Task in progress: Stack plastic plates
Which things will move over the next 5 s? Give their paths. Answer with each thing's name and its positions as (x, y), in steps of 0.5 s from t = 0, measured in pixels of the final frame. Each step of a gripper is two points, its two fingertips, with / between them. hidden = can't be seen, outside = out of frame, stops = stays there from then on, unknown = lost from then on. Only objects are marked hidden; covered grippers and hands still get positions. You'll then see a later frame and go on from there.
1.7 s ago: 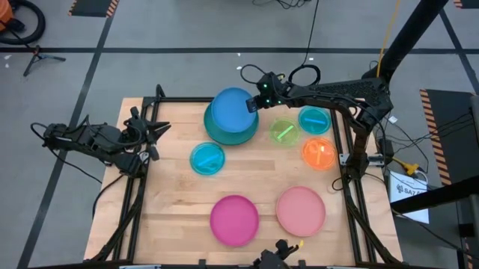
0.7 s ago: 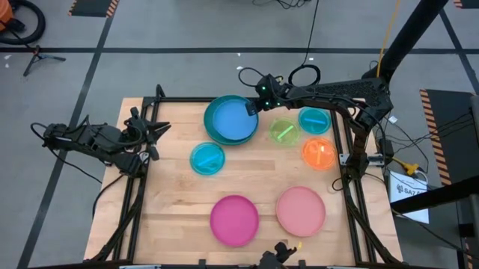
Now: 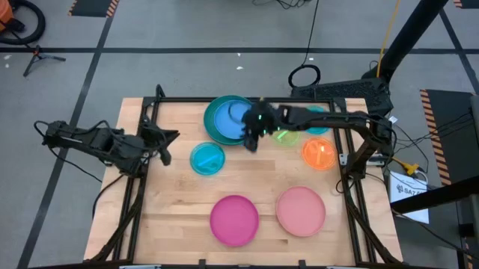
magenta plate: (234, 220) (234, 220) (234, 220) (234, 220) (234, 220) (234, 219) (233, 211) (232, 203) (235, 147) (238, 120) (241, 116)
robot's left gripper: (179, 132)/(181, 134) (189, 139)/(191, 142) stops
robot's right gripper: (239, 137)/(241, 131) (237, 181)/(237, 174) (231, 194)/(232, 187) (245, 204)/(247, 197) (245, 204)/(248, 197) (244, 201)/(245, 199) (241, 201)/(241, 200) (238, 179)/(238, 178) (246, 128)/(247, 128) (257, 108)/(257, 108) (259, 105)/(260, 105)

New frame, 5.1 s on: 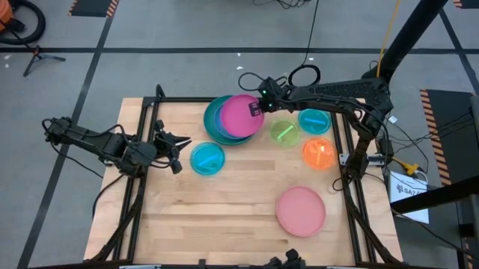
light pink plate: (301, 211) (301, 211) (301, 211) (301, 211) (301, 211) (301, 211) (301, 211) (301, 211) (299, 212) (281, 204) (266, 170)
robot's right gripper: (259, 105)/(260, 105) (258, 106)/(261, 105) (248, 121)/(251, 120) (247, 179)/(249, 177) (299, 193)/(300, 189) (288, 196)/(288, 188) (288, 193)/(287, 185) (292, 192)/(291, 184) (293, 189)/(292, 186) (288, 183)/(288, 183) (261, 139)/(261, 139)

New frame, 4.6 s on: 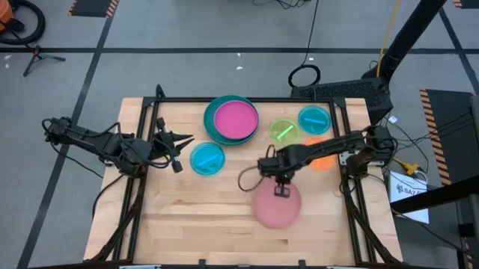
light pink plate: (277, 203) (263, 162) (250, 121) (243, 108) (238, 116) (235, 119) stops
robot's left gripper: (193, 136)/(194, 139) (193, 136)/(194, 139) (193, 136)/(194, 139) (192, 137)/(193, 140) (190, 138)/(192, 141) (192, 140)/(193, 143) (196, 139)/(197, 141) (200, 155)/(201, 157) (204, 175)/(205, 177) (205, 176)/(206, 181) (209, 171)/(210, 181)
robot's right gripper: (281, 179)/(281, 179) (260, 126)/(260, 126) (264, 95)/(264, 95) (261, 101)/(262, 101) (256, 106)/(261, 103) (264, 116)/(268, 112) (274, 132)/(278, 127) (277, 135)/(280, 130) (276, 129)/(279, 124) stops

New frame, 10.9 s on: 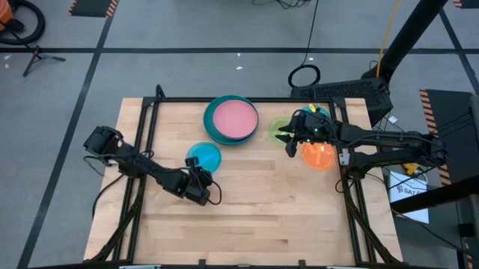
small translucent blue plate: (204, 158) (204, 158) (203, 158) (203, 158) (207, 153) (219, 140) (229, 128) (235, 121) stops
robot's left gripper: (207, 171)/(208, 178) (204, 169)/(205, 176) (205, 173)/(206, 174) (205, 175)/(206, 176) (206, 173)/(206, 173) (217, 155)/(217, 155) (231, 136)/(231, 136) (233, 130)/(233, 131) (233, 128)/(233, 131) (227, 139)/(226, 141) (210, 140)/(210, 142)

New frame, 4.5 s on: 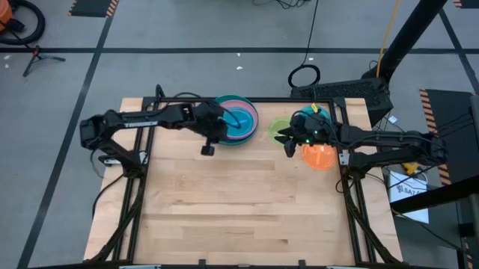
small translucent green plate: (284, 132) (284, 132) hidden (284, 132) (284, 132) (284, 132) (284, 132) (284, 131) (279, 123) (260, 113) (239, 121)
robot's left gripper: (227, 139)/(226, 141) (210, 140)/(210, 142) (195, 130)/(195, 132) stops
robot's right gripper: (274, 137)/(278, 132) (271, 135)/(275, 130) (269, 134)/(274, 128) (275, 148)/(277, 141) (284, 150)/(285, 143) (280, 149)/(282, 142) (280, 149)/(281, 144) (281, 146)/(281, 146) (280, 136)/(280, 135) (263, 126)/(263, 126) (245, 132)/(245, 132)

